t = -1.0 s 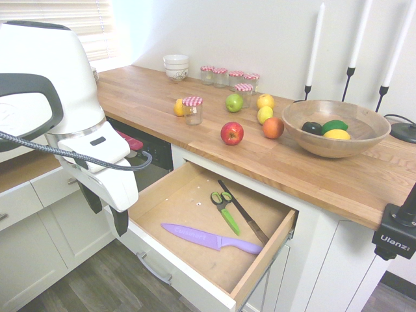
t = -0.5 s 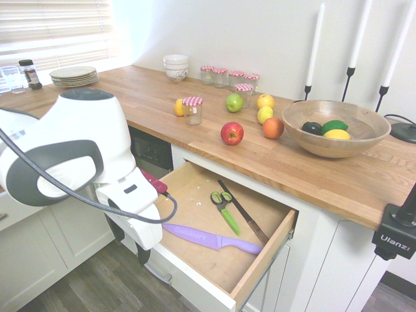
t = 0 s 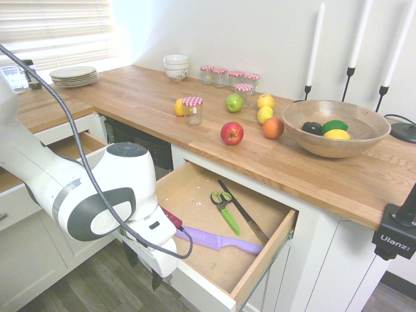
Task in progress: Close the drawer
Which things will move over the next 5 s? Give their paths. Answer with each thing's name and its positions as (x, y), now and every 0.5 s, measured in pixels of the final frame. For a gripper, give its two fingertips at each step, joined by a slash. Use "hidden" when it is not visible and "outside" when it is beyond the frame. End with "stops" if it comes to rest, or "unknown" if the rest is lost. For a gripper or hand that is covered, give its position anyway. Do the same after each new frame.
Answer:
wooden drawer with white front: (202, 233) (202, 232) (202, 232) (204, 230) (209, 226) (217, 220) (225, 213) (232, 206) (237, 200) (239, 197) (240, 196)
purple knife: (211, 240) (212, 240) (212, 239) (214, 238) (219, 234) (229, 223) (241, 211) hidden hidden hidden hidden
green scissors: (225, 210) (225, 210) (225, 209) (227, 208) (231, 205) (240, 198) (252, 190) hidden hidden hidden hidden
gripper: (156, 283)/(136, 264) (160, 295)/(141, 276) (160, 292)/(142, 273) (159, 287)/(146, 274) (163, 274)/(160, 271) (168, 261)/(168, 261) (187, 242)/(187, 242) (205, 223)/(205, 223) (216, 212)/(216, 212) (221, 205)/(221, 205) (213, 221)/(213, 221)

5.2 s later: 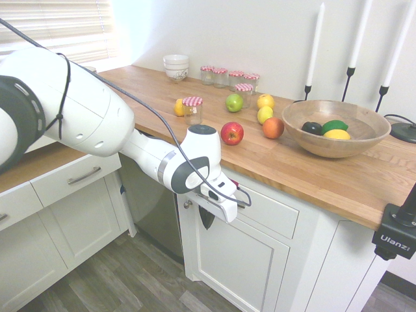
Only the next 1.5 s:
gripper: (207, 226)/(207, 226) (189, 219)/(189, 219) (166, 239)/(164, 238) unknown

